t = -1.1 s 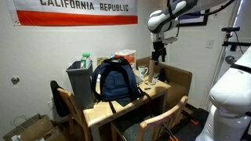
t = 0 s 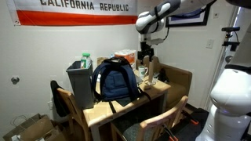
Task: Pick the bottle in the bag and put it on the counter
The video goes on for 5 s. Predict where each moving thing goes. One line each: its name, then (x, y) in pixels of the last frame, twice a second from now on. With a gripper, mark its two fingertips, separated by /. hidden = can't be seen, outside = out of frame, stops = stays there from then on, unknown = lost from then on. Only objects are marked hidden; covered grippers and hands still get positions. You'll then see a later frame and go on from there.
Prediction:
stainless steel bottle: hidden hidden hidden hidden hidden hidden (129, 54) (137, 49) (142, 59) (145, 68) (147, 74)
gripper: (150, 62)/(143, 64) (137, 56)/(128, 57) (126, 55)/(117, 54) (124, 60)/(117, 60) (121, 61)/(119, 60) (119, 56)/(118, 56) (126, 45)/(125, 45) (134, 40)/(134, 40) (139, 54)/(138, 54) (142, 64)/(141, 64) (142, 67)/(142, 67)

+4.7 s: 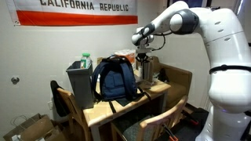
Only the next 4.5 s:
stainless steel bottle: (146, 71) (147, 75) (148, 79) stops
gripper: (143, 65)/(142, 65) (142, 69)/(142, 69) (145, 74)/(144, 74) (145, 74)/(144, 74) (144, 75)/(144, 75) (145, 74)/(142, 74) (146, 71)/(139, 71) (143, 62)/(135, 62) (140, 56)/(131, 57) (137, 54)/(129, 55)

